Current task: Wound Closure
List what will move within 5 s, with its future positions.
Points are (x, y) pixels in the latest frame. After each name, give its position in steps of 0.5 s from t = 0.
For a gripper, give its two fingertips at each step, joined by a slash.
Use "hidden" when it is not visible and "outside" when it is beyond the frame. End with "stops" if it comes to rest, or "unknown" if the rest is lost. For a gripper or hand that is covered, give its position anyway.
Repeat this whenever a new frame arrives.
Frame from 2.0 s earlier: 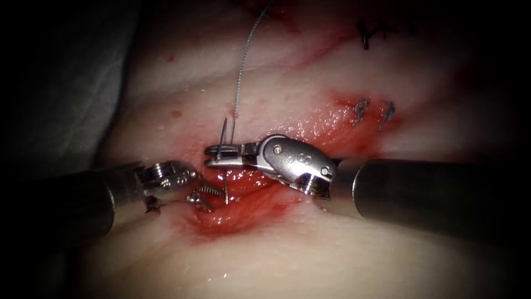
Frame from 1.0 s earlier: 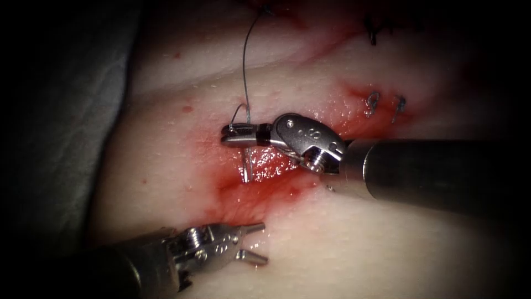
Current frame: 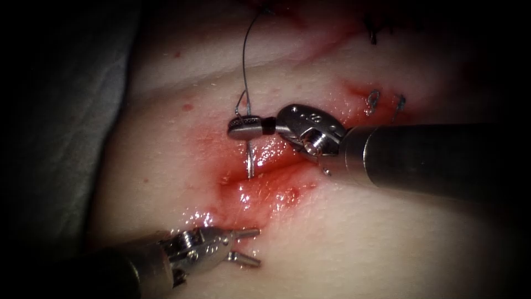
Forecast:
curved suture needle: (246, 145) (246, 147) (242, 152) (236, 168) (232, 203) (242, 206) (246, 191) (246, 189) (246, 211) (239, 261) (212, 282)
gray suture thread: (246, 94) (246, 93) (246, 97) (246, 103) (246, 108) (252, 109) (254, 108) (254, 108) (258, 125) (251, 117) (250, 125)
left gripper: (260, 233)/(261, 264) (257, 232)/(257, 262) (254, 232)/(254, 262) (244, 235)/(243, 262) (231, 233)/(230, 255) (223, 214)/(222, 241) (236, 211)/(235, 236) (251, 208)/(251, 222) (248, 226)/(248, 238) (247, 277)/(246, 291) (216, 298)/(212, 298)
right gripper: (229, 125)/(228, 134) (228, 128)/(228, 136) (226, 138)/(225, 146) (218, 158)/(218, 164) (216, 178)/(217, 185) (241, 163)/(250, 189) (295, 146)/(308, 171) (310, 149)/(323, 174) (308, 174)/(314, 196) (260, 199)/(269, 247) (241, 193)/(249, 238)

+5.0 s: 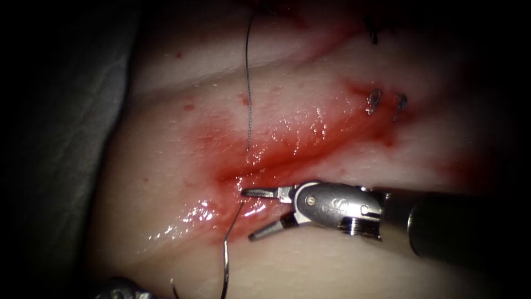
curved suture needle: (212, 282) (191, 276) (147, 259) (66, 226) (54, 225) (79, 217) (93, 207) (79, 196) (74, 193) (79, 189) (84, 186)
gray suture thread: (250, 125) (250, 130) (252, 141) (252, 131) (252, 129) (237, 154) (202, 187) (185, 179) (183, 174) (183, 188) (180, 213)
left gripper: (216, 298)/(212, 298) (192, 298)/(190, 298) (144, 298)/(144, 298) (57, 269)/(60, 281) (43, 266)/(47, 281) (74, 251)/(81, 270) (93, 239)/(101, 257) (79, 227)/(88, 244) (76, 220)/(86, 236) (82, 216)/(92, 232) (87, 214)/(96, 230)
right gripper: (241, 193)/(249, 238) (232, 205)/(232, 213) (210, 298)/(210, 298) (235, 231)/(240, 274) (229, 194)/(230, 222) (225, 243)/(225, 248) (208, 287)/(210, 298) (216, 248)/(219, 279) (232, 196)/(233, 228) (232, 236)/(232, 253) (220, 284)/(220, 288)

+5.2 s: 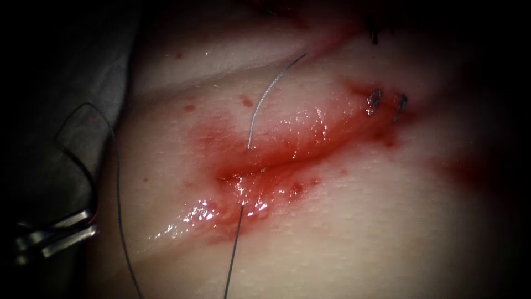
curved suture needle: (85, 186) (82, 183) (56, 159) (49, 119) (46, 89) (59, 101) (72, 114) (81, 122) (85, 124) (124, 86) (192, 55)
gray suture thread: (178, 224) (174, 237) (201, 218) (170, 207) (145, 200) (142, 204) (139, 208) (137, 213) (136, 218) (133, 191) (162, 166)
left gripper: (88, 213)/(97, 230) (87, 210)/(96, 225) (64, 182)/(72, 197) (57, 139)/(65, 153) (55, 108)/(63, 121) (71, 122)/(79, 134) (86, 135)/(94, 147) (97, 144)/(105, 156) (100, 145)/(108, 157) (145, 102)/(152, 113) (217, 67)/(222, 79)
right gripper: (214, 298)/(214, 298) (199, 298)/(199, 298) (241, 262)/(245, 298) (283, 216)/(280, 267) (313, 174)/(304, 233) (289, 150)/(283, 188) (266, 125)/(262, 143) (244, 116)/(242, 123) (224, 131)/(222, 140) (232, 102)/(219, 146) (275, 137)/(261, 191)

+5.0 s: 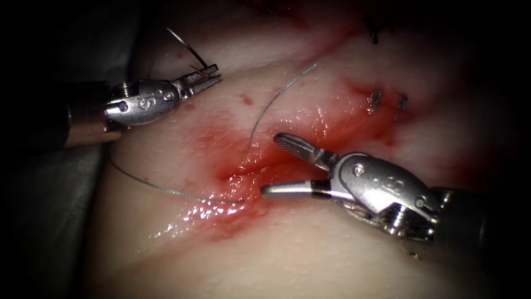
curved suture needle: (192, 55) (235, 100) (235, 100) (235, 100) (235, 100) (235, 100) (231, 107) (225, 118) (226, 127) (227, 132) (229, 138)
gray suture thread: (162, 166) (174, 137) (170, 138) (165, 140) (161, 141) (162, 140) (171, 147) (184, 159) (191, 182) (198, 194) (203, 205)
left gripper: (217, 67)/(222, 79) (206, 30)/(234, 105) (170, 43)/(188, 111) (135, 55)/(142, 116) (100, 68)/(96, 121) (114, 73)/(112, 102) (127, 100)/(127, 108) (145, 135)/(146, 145) (173, 161)/(174, 173) (190, 183)/(191, 195) (205, 204)/(206, 218)
right gripper: (275, 137)/(261, 191) (268, 145)/(253, 199) (268, 151)/(255, 205) (269, 156)/(256, 211) (269, 161)/(258, 217) (266, 163)/(256, 219) (257, 181)/(246, 238) (241, 211)/(229, 269) (237, 208)/(220, 266) (228, 220)/(209, 280) (223, 231)/(199, 293)

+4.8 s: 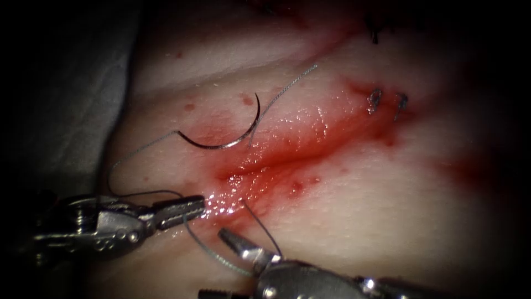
gray suture thread: (203, 202) (206, 205) (211, 202) (215, 200) (217, 196) (215, 198) (210, 167) (215, 137) (231, 124) (238, 126) (236, 134)
left gripper: (203, 199)/(204, 212) (210, 208)/(212, 222) (206, 197)/(211, 223) (180, 166)/(192, 222) (179, 171)/(189, 232) (183, 200)/(185, 220) (161, 162)/(163, 172) (141, 116)/(144, 126) (161, 99)/(165, 109) (180, 103)/(184, 112) (192, 123)/(196, 132)
right gripper: (220, 232)/(198, 294) (224, 233)/(206, 275) (235, 230)/(228, 242) (266, 211)/(259, 222) (284, 199)/(277, 211) (287, 199)/(280, 211) (295, 168)/(276, 220) (344, 139)/(331, 200) (314, 139)/(313, 150) (278, 124)/(273, 141) (266, 99)/(254, 129)

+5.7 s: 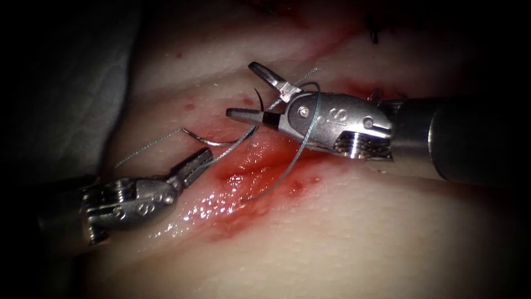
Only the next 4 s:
curved suture needle: (231, 132) (232, 123) (232, 113) (239, 117) (249, 120) (250, 120) (250, 120) (249, 116) (248, 109)
gray suture thread: (234, 146) (233, 140) (232, 133) (237, 141) (246, 149) (254, 146) (256, 143) (246, 140) (233, 136)
left gripper: (207, 150)/(212, 160) (219, 119)/(222, 130) (230, 88)/(233, 99) (230, 125)/(233, 133) (238, 154)/(241, 162) (260, 145)/(263, 153) (265, 142)/(268, 151) (241, 128)/(245, 138) (209, 109)/(212, 119)
right gripper: (250, 64)/(227, 112) (226, 113)/(219, 163) (203, 161)/(211, 213) (223, 124)/(220, 168) (265, 105)/(252, 122) (280, 98)/(257, 119) (276, 93)/(262, 103) (252, 106)/(249, 112) (244, 128)/(241, 135)

